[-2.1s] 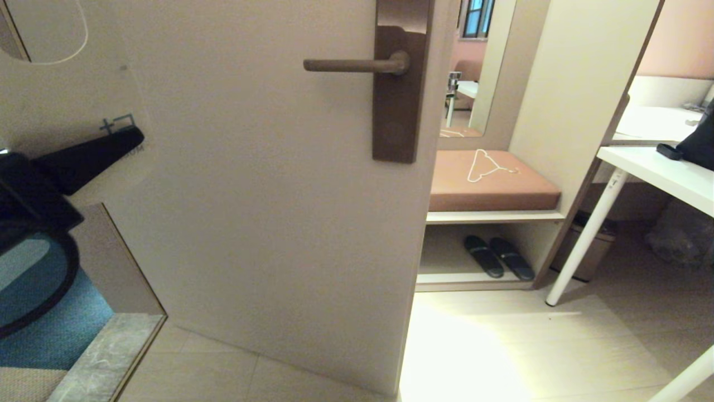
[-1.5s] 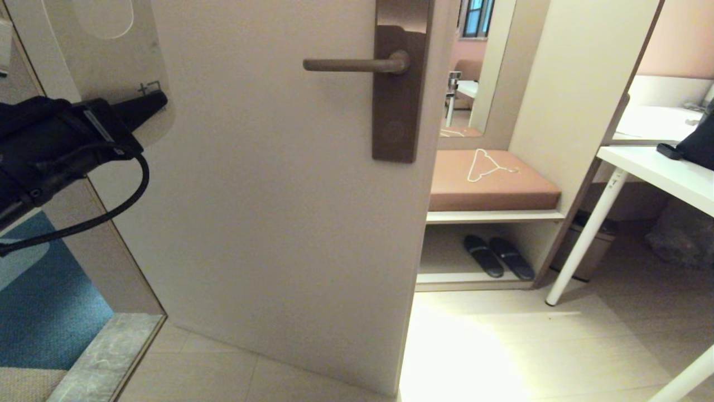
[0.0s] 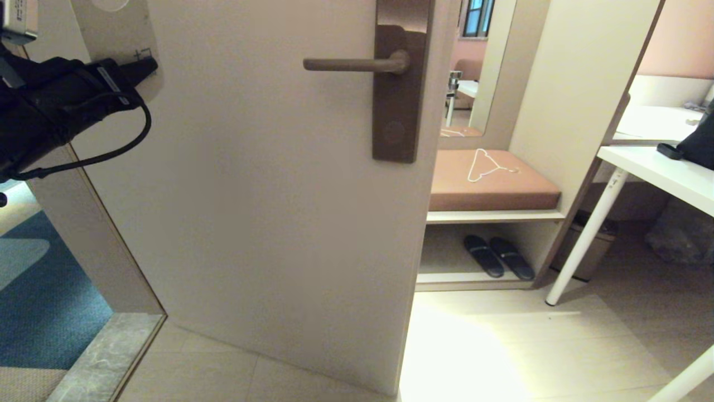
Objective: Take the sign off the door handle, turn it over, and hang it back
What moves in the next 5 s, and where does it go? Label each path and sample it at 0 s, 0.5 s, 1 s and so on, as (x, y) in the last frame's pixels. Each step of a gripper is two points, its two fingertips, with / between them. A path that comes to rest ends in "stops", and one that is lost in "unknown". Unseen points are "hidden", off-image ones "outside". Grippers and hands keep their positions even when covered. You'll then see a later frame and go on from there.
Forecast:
blue and white door hanger sign: (118, 26) (144, 45) (191, 55) (229, 62) (251, 66) (266, 70) (265, 73) (263, 75) (264, 79) (268, 82) (272, 86)
robot's left gripper: (150, 71)/(157, 70) (171, 89)/(177, 88) (222, 102)/(228, 102) (246, 103)/(252, 103) (268, 108)/(274, 108) (277, 114)/(284, 115) (277, 113)/(284, 113) (271, 116)/(278, 116) (273, 125)/(280, 125) (278, 136)/(286, 136) (277, 129)/(284, 129)

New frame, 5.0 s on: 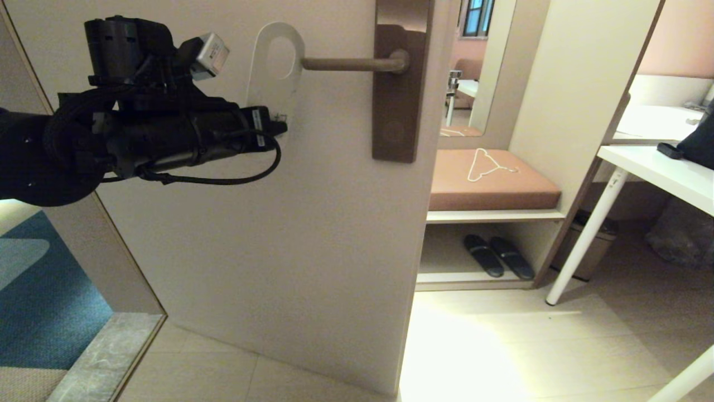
blue and white door hanger sign: (272, 86) (277, 92) (288, 92) (298, 91) (314, 94) (334, 100) (353, 106) (361, 106) (371, 108) (391, 109) (392, 108)
robot's left gripper: (277, 129)/(284, 129) (279, 132)/(286, 131) (284, 133)/(291, 132) (296, 132)/(303, 131) (311, 131)/(319, 131) (335, 131)/(343, 131) (353, 138)/(362, 138) (366, 137)/(375, 137) (376, 140)/(386, 140) (370, 135)/(416, 137) (355, 127)/(419, 127)

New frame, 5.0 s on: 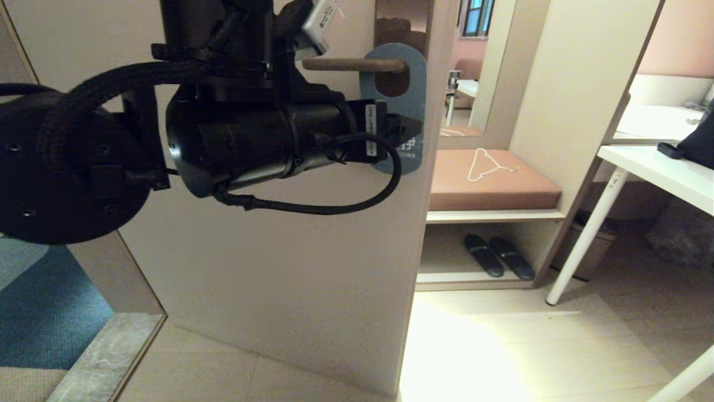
robot's left gripper: (355, 127)/(419, 127) (336, 139)/(387, 141) (377, 121)/(378, 121) (407, 128)/(409, 128) (424, 139)/(426, 139) (434, 129)/(435, 129) (431, 131)/(432, 131) (427, 130)/(429, 131) (405, 134)/(406, 135) (411, 118)/(413, 118) (415, 121)/(417, 121)

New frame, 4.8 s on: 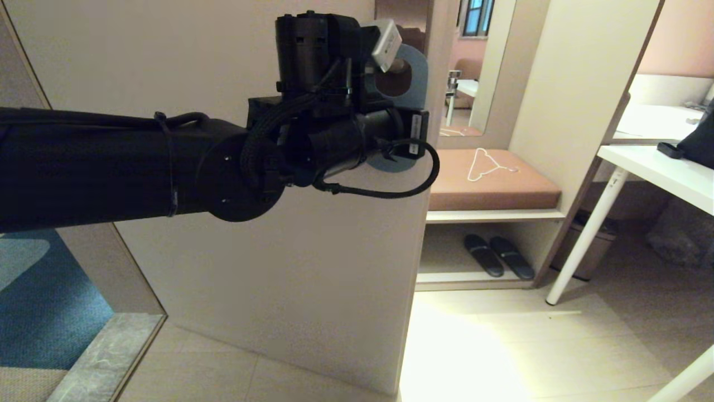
robot's left gripper: (415, 121)/(417, 121) (417, 123)/(419, 124) (373, 141)/(375, 142) (238, 197)/(240, 197) (112, 261)/(114, 261) (36, 368)/(38, 368) (9, 393)/(11, 393) outside outside stops

